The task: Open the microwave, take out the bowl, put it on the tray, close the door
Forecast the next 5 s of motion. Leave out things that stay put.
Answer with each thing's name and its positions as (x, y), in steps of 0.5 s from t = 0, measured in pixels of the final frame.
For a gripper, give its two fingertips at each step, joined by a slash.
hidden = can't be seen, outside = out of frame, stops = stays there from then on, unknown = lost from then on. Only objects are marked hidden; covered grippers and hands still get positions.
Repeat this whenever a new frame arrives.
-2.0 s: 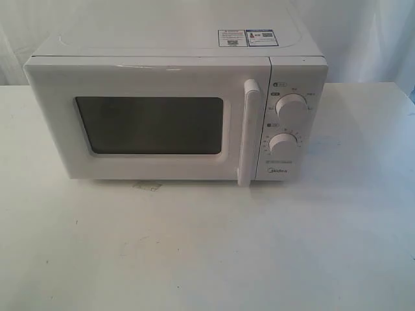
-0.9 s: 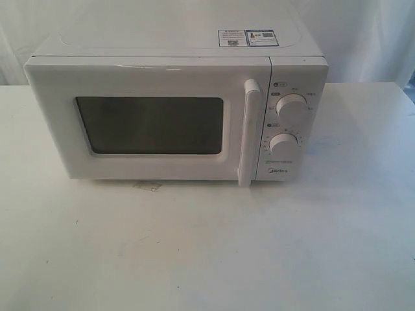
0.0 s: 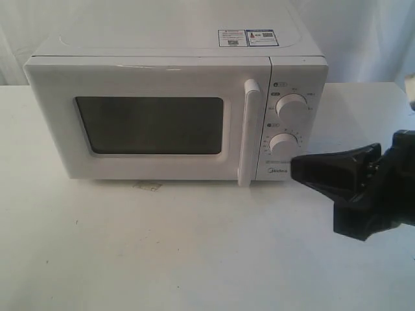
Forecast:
white microwave door: (150, 121) (150, 121) (150, 121) (150, 121) (150, 121) (150, 121) (150, 121) (150, 122) (149, 127) (148, 132) (148, 136)
robot's right gripper: (298, 168)/(298, 168) (267, 142)/(267, 142) (244, 141)/(266, 117) (239, 131)/(267, 103) (235, 126)/(263, 101) (230, 125)/(254, 103) (228, 127)/(245, 112) (228, 124)/(242, 111) (224, 129)/(230, 122) (210, 162)/(222, 142) (214, 172)/(226, 151)

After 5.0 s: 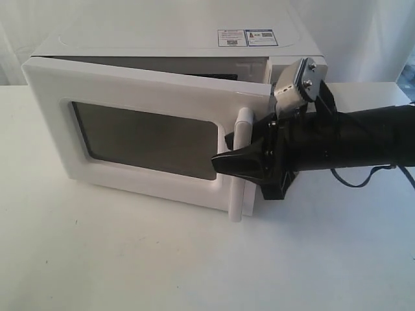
white microwave door: (148, 136) (137, 152) (136, 152) (135, 153) (123, 162) (80, 180) (40, 184) (36, 184) stops
robot's right gripper: (214, 172)/(226, 151) (223, 212)/(228, 192) (247, 207)/(251, 199) (256, 138)/(256, 138) (212, 172)/(212, 172) (146, 240)/(146, 240) (107, 296)/(107, 296) (172, 205)/(172, 205) (258, 168)/(258, 168) (191, 205)/(191, 205) (160, 227)/(160, 227)

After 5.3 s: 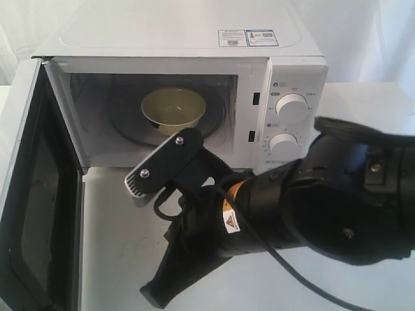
robot's right gripper: (174, 241)/(174, 241) (163, 229)/(178, 196) (151, 225)/(169, 195) (172, 201)/(187, 172) (149, 173)/(161, 135) (154, 151)/(164, 116) (158, 148)/(168, 115) (160, 148)/(169, 118) (160, 140)/(169, 112) (159, 146)/(169, 118) (158, 143)/(165, 121)

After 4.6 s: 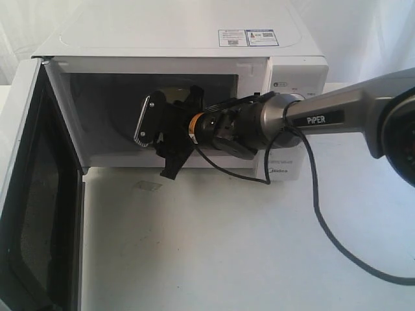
cream bowl: (173, 111) (176, 109) (177, 108) (171, 110) (167, 122) (190, 147) (266, 170) (294, 196) (301, 206) stops
robot's right gripper: (158, 145)/(168, 118) (159, 140)/(165, 123) (165, 132)/(167, 128) (158, 128)/(160, 123) (142, 156)/(144, 150) (159, 191)/(161, 184) (245, 209)/(248, 201) (284, 214)/(288, 208) (274, 222)/(277, 217) (267, 216)/(271, 211) (267, 216)/(270, 211)

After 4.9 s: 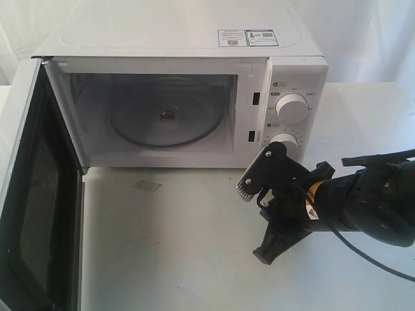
cream bowl: (300, 205) (299, 207) (302, 207) (304, 205) (307, 204) (329, 202) (345, 201) stops
robot's right gripper: (267, 215)/(270, 210) (265, 221)/(268, 216) (264, 226)/(272, 214) (273, 226)/(281, 215) (278, 225)/(281, 221) (307, 216)/(309, 214) (325, 211)/(328, 209) (312, 218)/(320, 209) (306, 198)/(323, 184) (275, 190)/(296, 181) (244, 243)/(245, 243)

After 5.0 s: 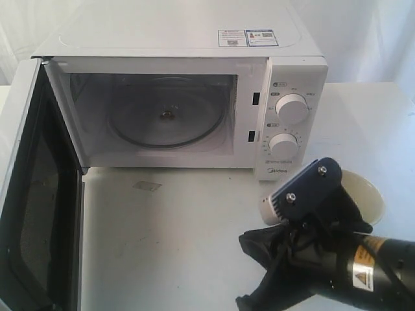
white microwave door: (36, 184) (36, 184) (36, 184) (36, 184) (36, 184) (36, 184) (53, 182) (95, 178) (126, 161) stops
robot's left gripper: outside outside outside outside outside outside outside outside (29, 94)/(31, 94) (49, 76)/(51, 76) (45, 127)/(47, 127)
robot's right gripper: (244, 243)/(245, 243) (257, 276)/(257, 275) (266, 285)/(266, 285) (265, 284)/(265, 284) (265, 283)/(265, 283) (265, 283)/(265, 283) (265, 283)/(265, 283) (261, 275)/(261, 275) outside (174, 252)/(174, 251) (179, 249)/(179, 249)

